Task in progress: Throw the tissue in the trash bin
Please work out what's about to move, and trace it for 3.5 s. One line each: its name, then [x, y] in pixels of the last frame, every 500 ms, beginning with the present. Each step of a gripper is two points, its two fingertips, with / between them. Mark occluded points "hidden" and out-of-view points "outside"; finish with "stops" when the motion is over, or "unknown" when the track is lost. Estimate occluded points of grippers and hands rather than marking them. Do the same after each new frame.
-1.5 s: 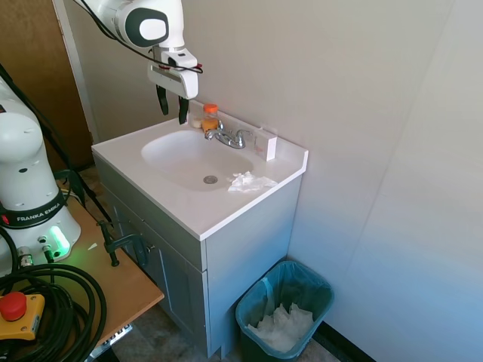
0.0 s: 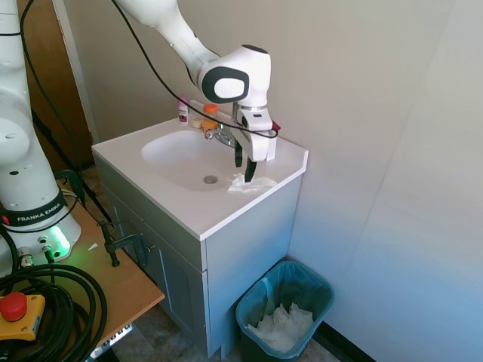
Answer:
crumpled white tissue: [250, 183] [250, 183] [250, 183] [254, 183] [268, 176] [285, 196] [294, 227] [289, 246]
robot gripper: [239, 167]/[248, 182] [236, 174]/[245, 191] [237, 176]/[242, 187] [239, 178]/[242, 182] [255, 171]/[257, 174] [272, 189]/[273, 192] [281, 219]/[282, 222] [282, 228]/[284, 232]

